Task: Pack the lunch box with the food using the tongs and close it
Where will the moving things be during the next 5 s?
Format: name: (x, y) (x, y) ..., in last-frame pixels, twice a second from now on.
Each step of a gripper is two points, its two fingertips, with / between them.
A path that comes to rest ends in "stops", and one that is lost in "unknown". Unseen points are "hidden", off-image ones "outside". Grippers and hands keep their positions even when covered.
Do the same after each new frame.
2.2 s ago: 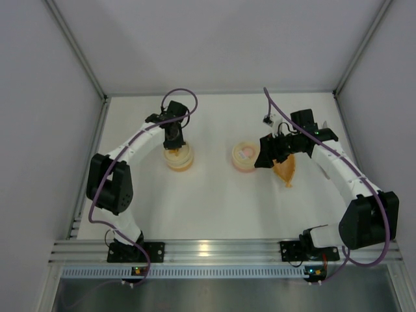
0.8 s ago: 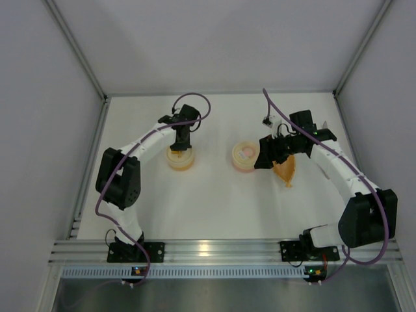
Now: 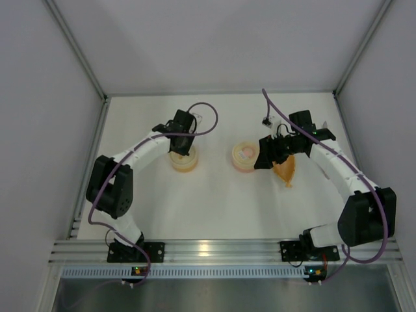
round cream container with orange lid tab: (184, 157) (187, 161) (190, 167) stops
robot's left gripper: (184, 153)/(185, 153) (189, 157)/(191, 159) (188, 164)/(197, 175) (191, 160)/(191, 160) (193, 167)/(193, 167) (194, 170)/(194, 170) (189, 154)/(189, 154) (190, 160)/(190, 160) (191, 168)/(191, 168) (192, 169)/(193, 170) (173, 142)/(182, 145)
robot's right gripper: (255, 167)/(264, 161) (255, 167)/(264, 161) (255, 167)/(264, 161) (255, 167)/(264, 161) (255, 167)/(264, 161) (255, 167)/(264, 161) (255, 167)/(264, 161) (254, 167)/(264, 162) (254, 168)/(264, 162) (254, 165)/(263, 160) (252, 149)/(262, 144)

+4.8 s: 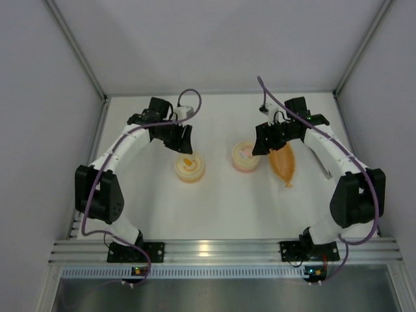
round cream container with orange lid tab: (190, 168) (190, 168) (191, 168) (191, 170) (198, 187) (198, 193) (199, 198) stops
round cream container with pink lid tab: (246, 157) (246, 157) (244, 159) (240, 164) (234, 179) (231, 194) stops
robot's left gripper: (185, 150)/(192, 153) (172, 147)/(181, 150) (175, 156)/(183, 158) (181, 157)/(185, 158) (189, 173)/(190, 174) (190, 180)/(191, 181) (187, 184)/(191, 188) (186, 160)/(192, 166) (176, 154)/(184, 159) stops
robot's right gripper: (253, 153)/(263, 148) (250, 144)/(260, 140) (250, 147)/(255, 145) (247, 153)/(249, 153) (242, 167)/(243, 167) (237, 181)/(237, 180) (238, 184)/(242, 179) (234, 181)/(237, 171) (236, 197)/(240, 186) (232, 201)/(237, 186) (225, 201)/(230, 185)

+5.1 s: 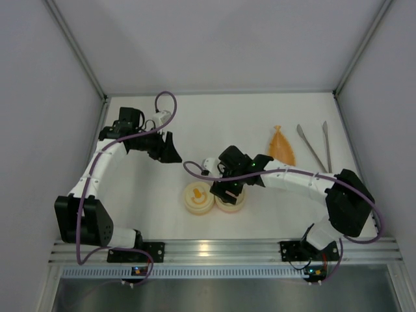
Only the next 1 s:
robot's right gripper: (224, 201)/(229, 185) (221, 201)/(227, 184) (223, 190)/(230, 171)

